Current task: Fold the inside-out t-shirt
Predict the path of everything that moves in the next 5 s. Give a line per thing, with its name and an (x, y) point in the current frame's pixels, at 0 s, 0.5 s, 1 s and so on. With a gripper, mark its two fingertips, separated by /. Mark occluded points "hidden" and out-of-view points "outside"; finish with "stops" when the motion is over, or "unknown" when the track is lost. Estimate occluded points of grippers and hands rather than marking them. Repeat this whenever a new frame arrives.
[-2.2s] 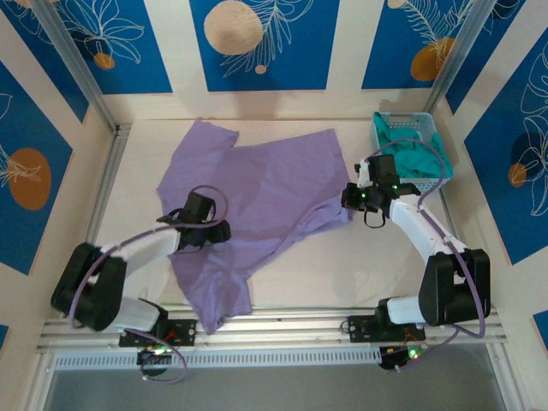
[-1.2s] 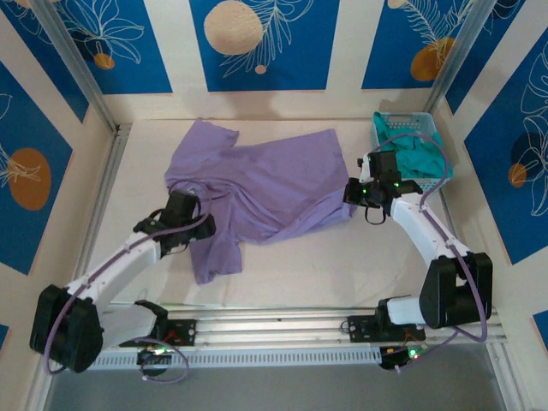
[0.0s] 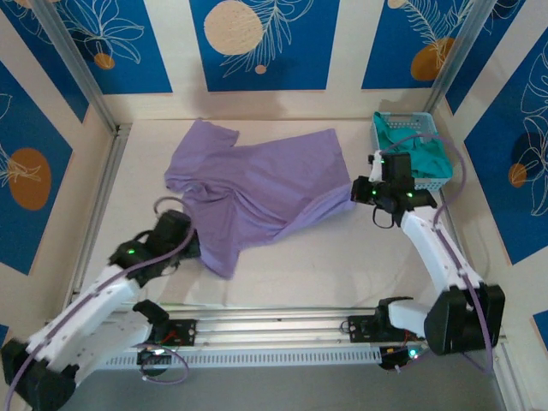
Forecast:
purple t-shirt: (249, 193) (237, 180) (244, 194) (255, 203) (252, 215) (251, 219) (251, 216) (252, 208) stops
robot's left gripper: (193, 241)/(193, 241) (58, 147)/(58, 147) (77, 34)/(78, 34) (160, 82)/(169, 81) (170, 138)/(189, 131) (203, 187)/(219, 180) (211, 175)/(227, 168) (218, 158)/(234, 152) (210, 155)/(228, 147) (204, 219)/(225, 214) (179, 274)/(198, 268)
robot's right gripper: (355, 187)/(356, 187) (410, 144)/(411, 144) (426, 103)/(427, 103) (353, 96)/(359, 96) (336, 165)/(352, 167) (344, 237)/(361, 241) (317, 195)/(331, 199) (319, 168)/(328, 174) (339, 193)/(353, 199) (353, 246)/(370, 253) (354, 251)/(354, 251)

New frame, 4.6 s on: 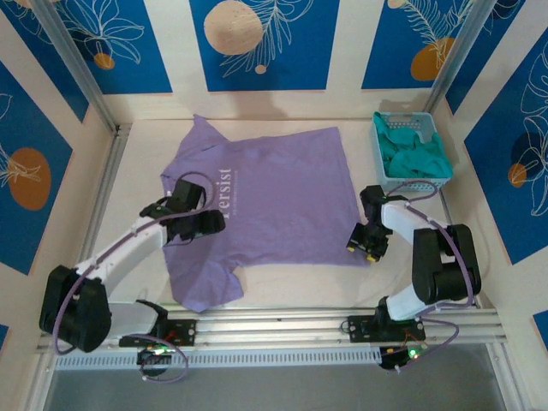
purple t-shirt: (252, 207) (252, 207) (252, 207) (252, 207) (250, 197) (250, 188) (254, 197) (259, 206) (255, 203) stops
robot's left gripper: (198, 229)/(219, 224) (179, 282)/(196, 277) (179, 300)/(192, 296) (191, 297)/(191, 297) (170, 230)/(170, 230) (95, 135)/(95, 135) (104, 57)/(104, 57) (184, 101)/(189, 101) (186, 149)/(204, 142) (186, 211)/(203, 203) (180, 243)/(201, 235)
robot's right gripper: (354, 249)/(368, 256) (352, 250)/(352, 251) (349, 248)/(350, 248) (349, 246)/(350, 246) (359, 216)/(360, 216) (424, 156)/(425, 156) (434, 128)/(435, 128) (346, 112)/(351, 113) (331, 159)/(344, 161) (364, 219)/(378, 225) (366, 232)/(377, 237)

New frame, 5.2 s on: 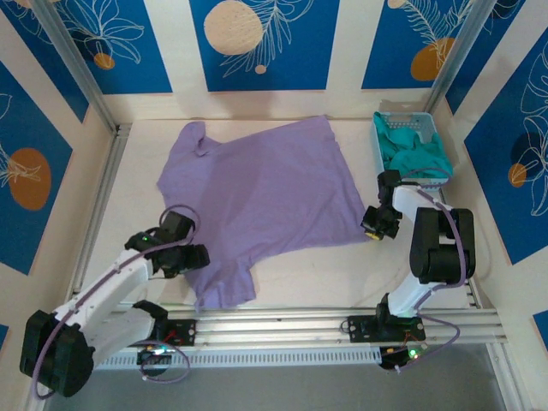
purple t-shirt: (253, 200) (253, 200) (253, 200) (253, 198) (254, 192) (255, 185) (255, 177) (255, 178) (255, 178) (267, 192) (267, 192)
robot's left gripper: (182, 267)/(203, 260) (188, 298)/(205, 294) (201, 303)/(204, 302) (202, 278)/(202, 278) (187, 239)/(187, 239) (181, 219)/(182, 219) (178, 191)/(178, 191) (169, 198)/(184, 187) (190, 222)/(204, 212) (190, 228)/(204, 218) (180, 233)/(190, 222)
robot's right gripper: (371, 234)/(373, 235) (370, 230)/(371, 230) (371, 228)/(371, 228) (373, 225)/(374, 226) (371, 203)/(372, 203) (359, 185)/(360, 185) (352, 170)/(352, 171) (341, 177)/(353, 179) (342, 192)/(348, 192) (334, 205)/(347, 202) (220, 224)/(228, 212)

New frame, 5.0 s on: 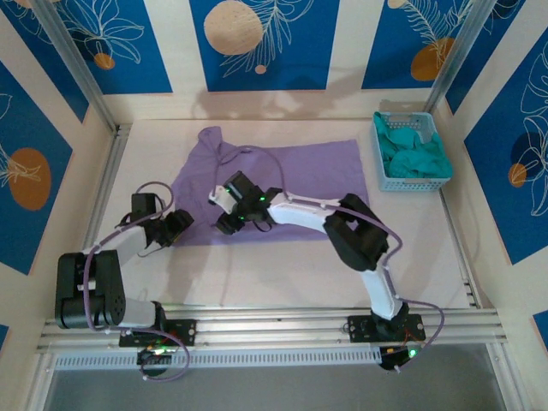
purple t-shirt: (267, 192) (267, 192) (266, 191) (265, 190) (265, 190) (266, 190) (271, 192) (269, 203) (267, 215) stops
robot's left gripper: (180, 232)/(190, 221) (179, 233)/(190, 222) (179, 233)/(190, 222) (174, 231)/(186, 219) (183, 184)/(195, 175) (202, 186)/(211, 179) (190, 188)/(203, 177) (196, 238)/(208, 229) (181, 259)/(194, 248) (181, 181)/(197, 171) (184, 161)/(200, 154)
robot's right gripper: (221, 223)/(229, 212) (216, 222)/(219, 217) (227, 168)/(228, 168) (268, 186)/(279, 183) (335, 215)/(346, 217) (348, 218)/(354, 219) (349, 218)/(361, 219) (352, 221)/(361, 222) (347, 242)/(359, 243) (341, 155)/(354, 158) (342, 158)/(354, 160)

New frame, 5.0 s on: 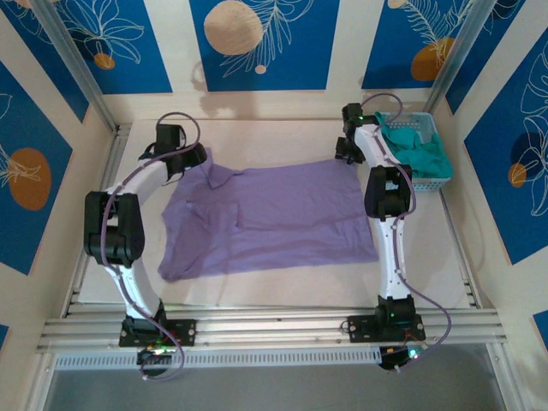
purple t-shirt: (267, 218) (267, 218) (267, 218) (267, 218) (267, 218) (267, 216) (266, 215) (266, 221) (266, 234) stops
robot's left gripper: (184, 161)/(200, 154) (185, 160)/(200, 153) (191, 146)/(206, 142) (199, 152)/(209, 149) (206, 152)/(206, 152) (204, 139)/(204, 139) (190, 133)/(190, 133) (179, 150)/(179, 150) (178, 217)/(178, 217) (183, 221)/(183, 221) (184, 221)/(184, 221)
robot's right gripper: (342, 158)/(354, 160) (349, 159)/(350, 159) (347, 159)/(348, 159) (343, 158)/(344, 158) (342, 157)/(343, 157) (343, 149)/(344, 149) (352, 149)/(353, 149) (361, 165)/(362, 165) (365, 205)/(371, 207) (252, 224)/(263, 215) (209, 248)/(215, 236)

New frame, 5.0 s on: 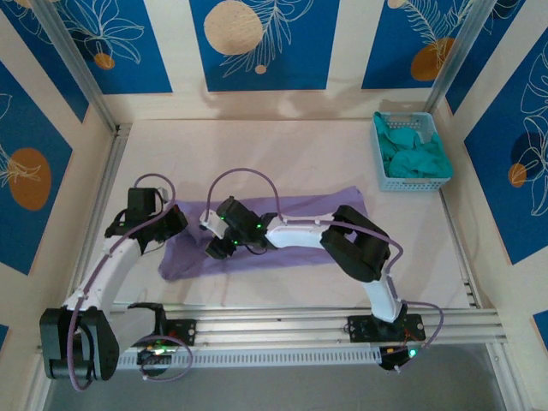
purple t-shirt: (266, 234) (266, 234) (266, 234) (266, 234) (266, 235) (266, 235) (266, 235) (270, 234) (245, 229) (222, 218) (236, 218)
robot's left gripper: (184, 221)/(184, 221) (184, 221)/(184, 221) (183, 223)/(183, 223) (171, 248)/(183, 240) (192, 244)/(205, 239) (169, 248)/(189, 238) (169, 240)/(194, 229) (199, 238)/(203, 236) (174, 224)/(174, 224) (151, 187)/(151, 187) (266, 204)/(284, 206)
robot's right gripper: (209, 248)/(215, 236) (211, 247)/(211, 246) (211, 239)/(211, 238) (222, 262)/(225, 254) (220, 247)/(224, 241) (238, 236)/(245, 230) (246, 237)/(254, 231) (247, 236)/(255, 230) (259, 226)/(267, 220) (291, 213)/(302, 211) (310, 211)/(322, 211)

